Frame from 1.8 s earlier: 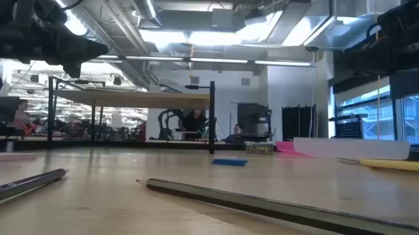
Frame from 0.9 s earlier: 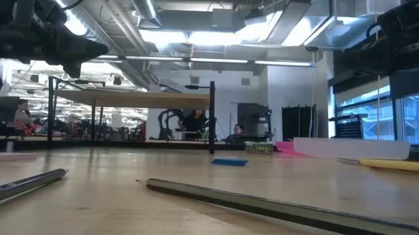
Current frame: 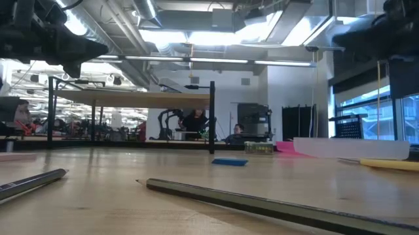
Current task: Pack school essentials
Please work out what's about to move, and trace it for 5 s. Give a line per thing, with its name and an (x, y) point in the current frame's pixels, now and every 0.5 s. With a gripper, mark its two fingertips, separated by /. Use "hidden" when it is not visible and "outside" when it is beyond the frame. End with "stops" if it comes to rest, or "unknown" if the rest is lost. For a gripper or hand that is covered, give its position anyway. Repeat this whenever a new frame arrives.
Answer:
robot's left gripper: (107, 50)/(107, 50) (107, 50)/(107, 50) (106, 14)/(106, 14) (123, 2)/(123, 2) (137, 9)/(137, 9) stops
robot's right gripper: (333, 37)/(333, 37) (332, 19)/(332, 19) (318, 9)/(318, 9) (318, 3)/(318, 3) outside (370, 8)/(372, 17) (351, 37)/(360, 51) (367, 78)/(375, 85) (393, 137)/(401, 138) (386, 163)/(395, 162) (378, 175)/(388, 175)

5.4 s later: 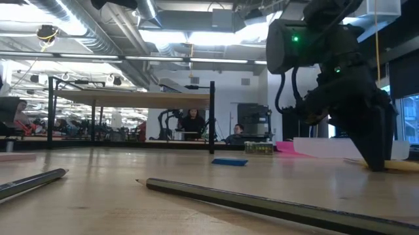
yellow-handled scissors: (389, 164) (363, 163) (351, 124) (342, 89) (342, 90) (346, 109) (352, 132) (351, 134) (351, 135) (357, 140) (364, 146)
robot's left gripper: (136, 7)/(136, 7) (136, 7)/(136, 7) (136, 7)/(136, 7) (137, 6)/(137, 6) outside (145, 0)/(145, 0) stops
robot's right gripper: (380, 176)/(386, 175) (382, 175)/(384, 174) (361, 122)/(362, 123) (375, 76)/(374, 77) (369, 86)/(367, 87) (380, 111)/(377, 112) (388, 133)/(385, 133) (375, 136)/(372, 135) (387, 142)/(384, 142) (393, 144)/(389, 144) (397, 148)/(394, 148)

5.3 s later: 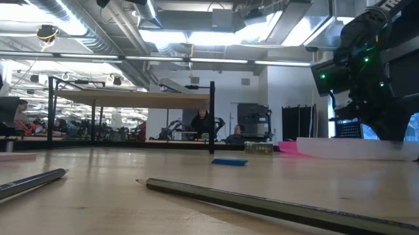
yellow-handled scissors: (369, 149) (370, 153) (370, 153) (372, 154) (373, 155) (374, 155) (376, 156) stops
robot's left gripper: (146, 2)/(146, 2) (146, 2)/(146, 2) (146, 2)/(146, 2) (146, 2)/(146, 2) (146, 3)/(146, 3) (146, 2)/(146, 2) (146, 2)/(146, 2) (146, 3)/(146, 3) (151, 14)/(151, 14) stops
robot's right gripper: (399, 149)/(392, 148) (372, 136)/(367, 137) (361, 140)/(357, 140) (365, 147)/(360, 148) (366, 147)/(359, 148) (349, 137)/(344, 138) (288, 98)/(288, 99) (263, 90)/(265, 93) (246, 97)/(258, 104) (261, 139)/(273, 141) (272, 142)/(284, 142)

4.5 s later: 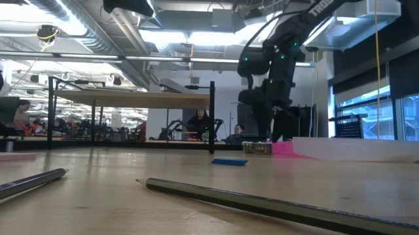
robot's right gripper: (261, 139)/(273, 141) (272, 142)/(284, 142) (261, 131)/(274, 133) (240, 117)/(255, 122) (242, 117)/(257, 122) (243, 118)/(259, 122) (239, 118)/(266, 124) (241, 130)/(269, 134) (242, 137)/(271, 140) (242, 140)/(270, 143) (242, 145)/(270, 147)

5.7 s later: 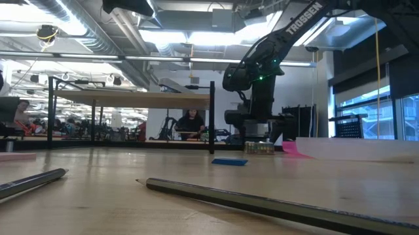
yellow and green crayon box: (259, 148) (259, 148) (257, 144) (256, 129) (266, 107) (284, 87) (318, 82) (349, 109) (360, 129) (365, 137) (366, 139)
robot's left gripper: (152, 14)/(152, 14) (152, 14)/(152, 14) (152, 14)/(152, 14) (152, 14)/(152, 14) (152, 14)/(152, 14) (154, 11)/(154, 11) outside outside outside stops
robot's right gripper: (244, 146)/(269, 147) (245, 146)/(268, 146) (243, 147)/(264, 147) (244, 130)/(261, 129) (263, 115)/(274, 114) (277, 76)/(284, 79) (323, 77)/(321, 81) (356, 110)/(342, 109) (365, 131)/(348, 125) (383, 143)/(362, 136) (379, 143)/(359, 136)

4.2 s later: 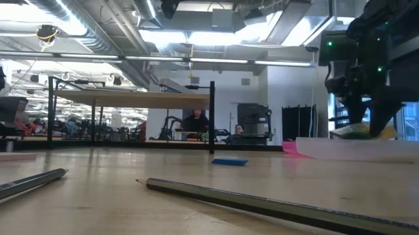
yellow and green crayon box: (363, 134) (366, 139) (366, 139) (365, 139) (365, 139) (365, 139) (365, 140) (365, 144) (365, 148) stops
robot's left gripper: outside outside outside (202, 12)/(202, 12) stops
robot's right gripper: (373, 136)/(354, 130) (379, 143)/(359, 136) (379, 143)/(359, 136) (376, 143)/(357, 136) (376, 143)/(357, 136) (376, 143)/(358, 137) (375, 143)/(356, 137) (374, 133)/(355, 127) (338, 92)/(336, 100) (324, 104)/(321, 113) (324, 124)/(322, 130)

